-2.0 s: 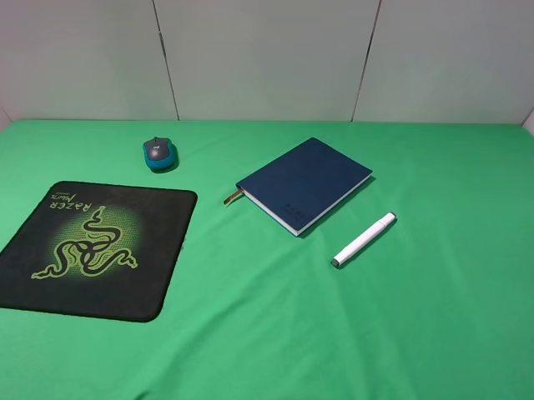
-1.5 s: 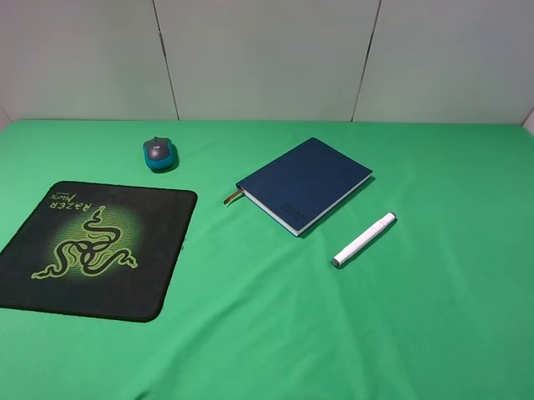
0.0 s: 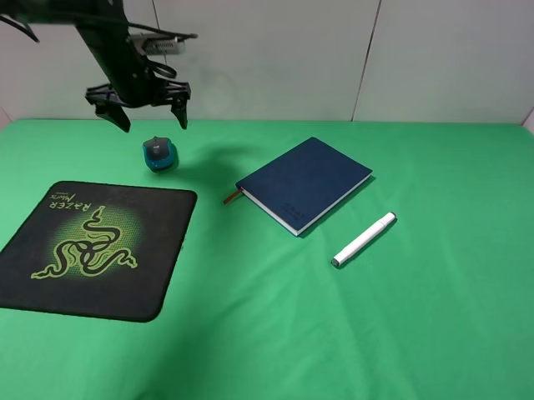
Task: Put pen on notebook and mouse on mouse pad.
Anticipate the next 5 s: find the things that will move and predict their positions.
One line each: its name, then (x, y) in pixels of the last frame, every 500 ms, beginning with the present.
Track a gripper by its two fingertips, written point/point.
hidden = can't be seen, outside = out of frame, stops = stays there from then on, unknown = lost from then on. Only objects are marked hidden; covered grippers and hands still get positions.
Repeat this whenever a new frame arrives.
gray and teal computer mouse: (159, 154) (159, 154) (159, 154) (156, 147) (130, 128) (100, 179) (97, 234) (101, 243) stops
left gripper: (128, 132)/(184, 128) (139, 158)/(192, 149) (144, 164)/(187, 156) (142, 156)/(175, 152) (113, 134)/(153, 135) (79, 185)/(125, 187) (74, 241)/(119, 243) (71, 241)/(128, 243) (65, 231)/(135, 232) outside outside

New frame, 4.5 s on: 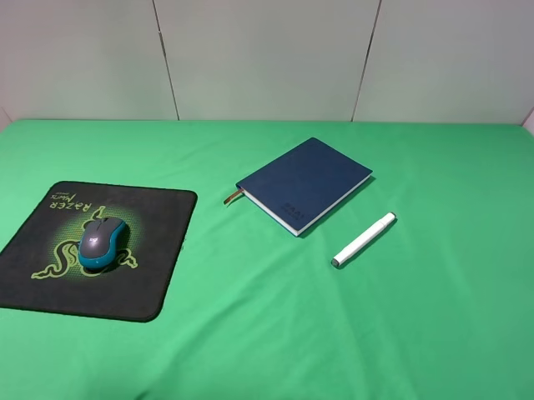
right gripper: outside outside outside outside outside outside outside outside (472, 142)/(522, 156) (414, 173)/(489, 188) (381, 202)/(449, 220)

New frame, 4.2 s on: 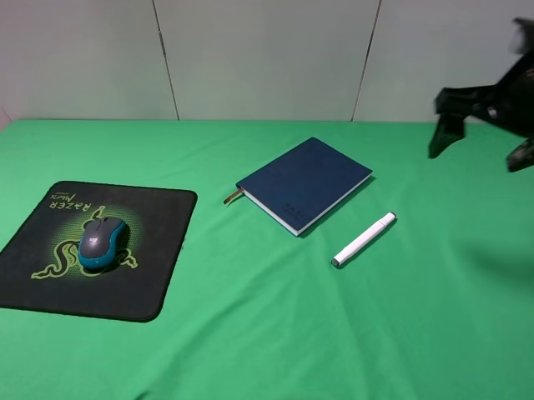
white marker pen: (364, 239) (364, 239) (364, 239) (364, 239) (374, 249) (380, 246) (388, 221) (359, 180) (319, 164) (313, 168) (314, 175)
right gripper: (431, 157)/(510, 171) (398, 187)/(470, 203) (365, 216)/(430, 235) (347, 233)/(407, 254) (366, 241)/(389, 249) (373, 238)/(387, 244) (379, 208)/(396, 213) (350, 172)/(366, 176) (312, 160)/(325, 164) (297, 162)/(323, 168) (287, 166)/(329, 174)

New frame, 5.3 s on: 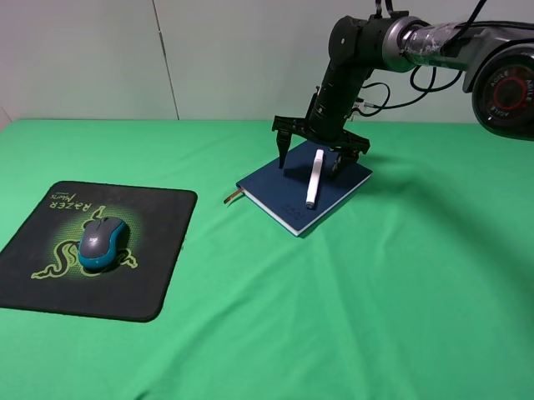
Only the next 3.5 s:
right gripper: (281, 168)/(332, 177) (302, 134)/(359, 139) (323, 101)/(386, 101) (392, 113)/(464, 104) (488, 181)/(517, 180) outside outside outside

